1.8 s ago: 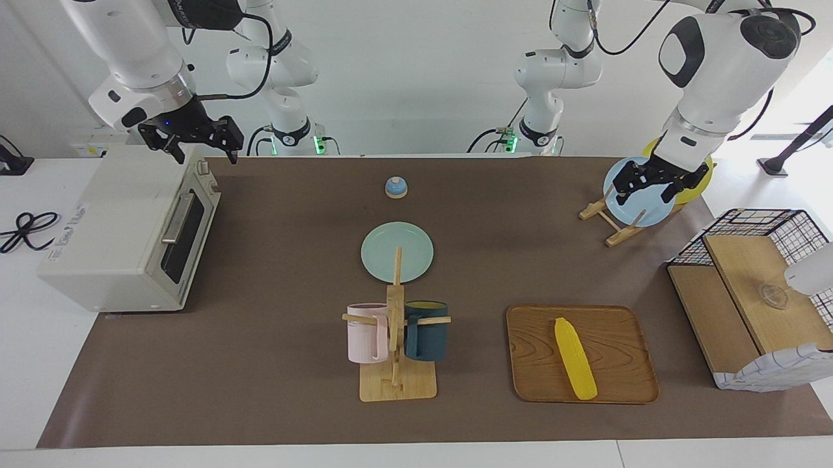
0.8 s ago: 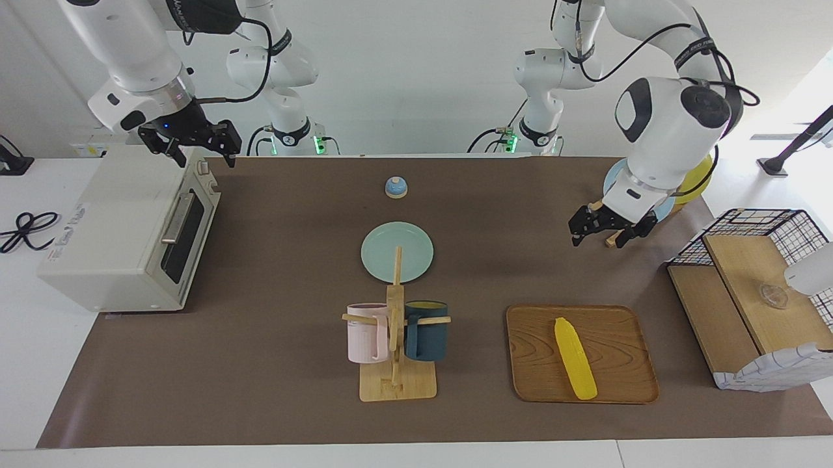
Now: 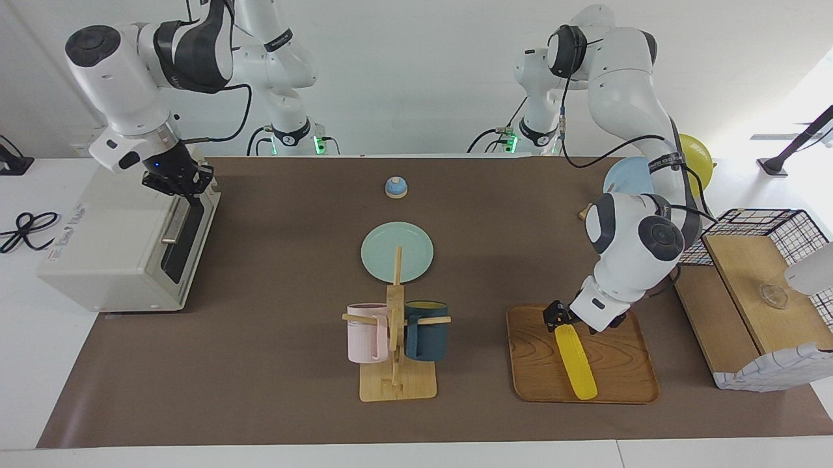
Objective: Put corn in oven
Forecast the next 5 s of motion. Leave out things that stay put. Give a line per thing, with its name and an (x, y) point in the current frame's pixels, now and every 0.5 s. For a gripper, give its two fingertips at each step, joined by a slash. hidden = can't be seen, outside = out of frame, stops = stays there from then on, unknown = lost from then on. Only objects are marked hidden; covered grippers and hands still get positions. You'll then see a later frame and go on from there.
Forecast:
yellow corn cob: (575, 358) (575, 358) (575, 358) (575, 345) (543, 291) (469, 240) (414, 242) (402, 250) stops
oven door with glass window: (187, 235) (187, 235) (187, 235) (189, 235) (199, 239) (213, 246) (222, 251) (225, 253) stops
robot's left gripper: (553, 330)/(592, 332) (557, 348)/(595, 348) (556, 361)/(593, 362) (563, 358)/(584, 358) (542, 289)/(564, 289) (452, 243)/(473, 243) (396, 247)/(415, 249) (389, 255)/(408, 257) (386, 251)/(419, 254) (452, 246)/(488, 246) (554, 241)/(593, 238)
robot's right gripper: (194, 203)/(194, 203) (182, 207)/(182, 207) (178, 212)/(178, 212) (182, 213)/(182, 212) (208, 218)/(209, 218) (244, 237)/(245, 237) (258, 248)/(258, 248) (261, 251)/(262, 251) (266, 258)/(266, 258) (281, 258)/(281, 258) (286, 250)/(302, 248)

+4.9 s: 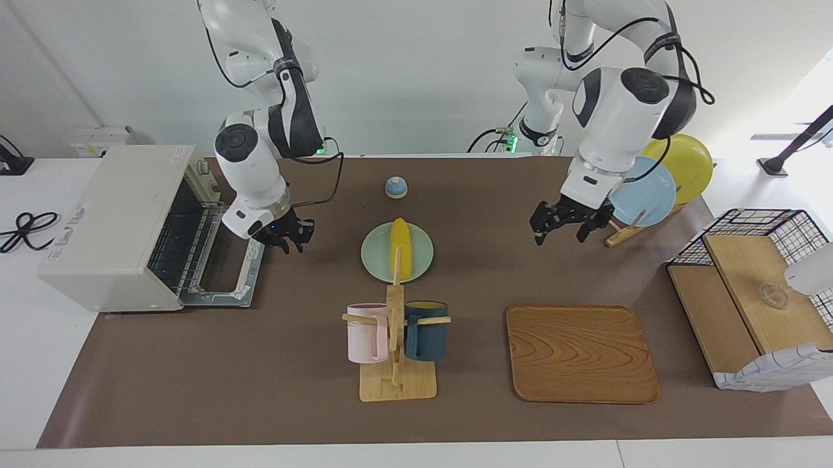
yellow corn cob: (402, 250) (402, 250) (402, 250) (402, 250) (402, 250) (397, 247) (367, 247) (291, 245) (231, 240) (188, 234) (186, 231)
light green plate: (397, 252) (397, 252) (397, 252) (397, 252) (397, 252) (391, 250) (368, 249) (295, 247) (236, 241) (196, 235) (190, 233)
robot's left gripper: (542, 243)/(580, 240) (604, 217)/(644, 215) (609, 202)/(650, 200) (613, 208)/(654, 206) (609, 211)/(650, 210) (609, 211)/(650, 210) (608, 209)/(649, 208) (614, 185)/(657, 184) stops
robot's right gripper: (287, 252)/(299, 250) (328, 231)/(366, 222) (408, 220)/(445, 219) (430, 249)/(451, 249) (428, 250)/(441, 250) (426, 248)/(429, 248) (408, 241)/(408, 241) (332, 247)/(333, 246) (263, 227)/(264, 227) (233, 226)/(234, 225) (222, 225)/(223, 225)

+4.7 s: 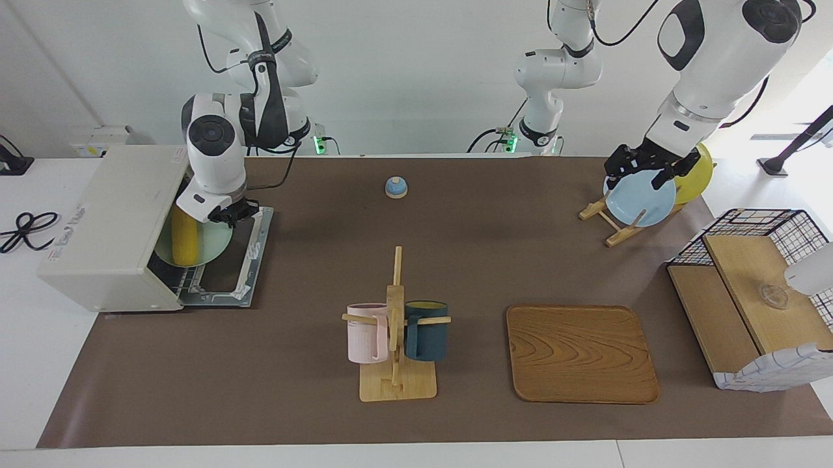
light green plate: (193, 233) (189, 233) (186, 233) (186, 234) (186, 234) (186, 234) (185, 234) (171, 231) hidden hidden hidden
oven door with glass window: (229, 256) (229, 256) (229, 256) (229, 256) (229, 256) (229, 256) (228, 256) (214, 247) (197, 239) (187, 235) (187, 235)
robot's right gripper: (230, 225)/(231, 225) (221, 225)/(223, 224) (220, 224)/(225, 224) (228, 223)/(238, 222) (279, 232)/(280, 232) (273, 236)/(274, 236) (271, 235)/(271, 235) (255, 222)/(255, 222) (214, 204)/(214, 204) (181, 190)/(181, 190) (229, 188)/(229, 188)

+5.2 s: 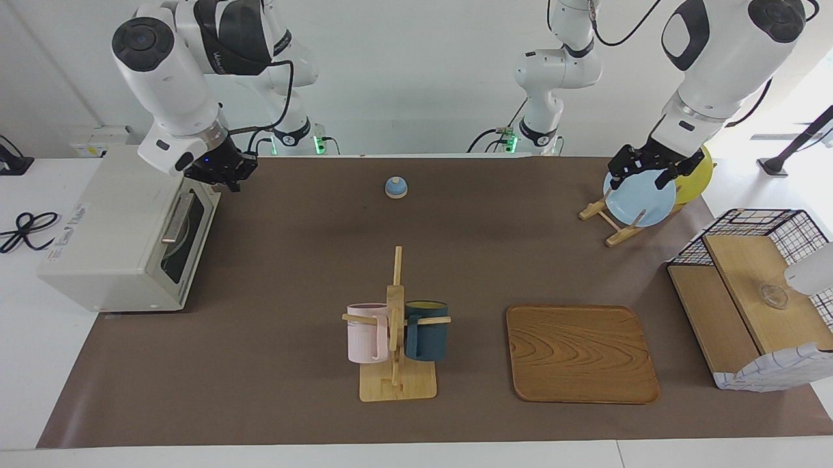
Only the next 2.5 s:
robot's right gripper: (233, 188)/(236, 188) (224, 194)/(260, 188) (213, 194)/(258, 188) (214, 197)/(260, 193) (204, 189)/(251, 186) (210, 187)/(257, 184)

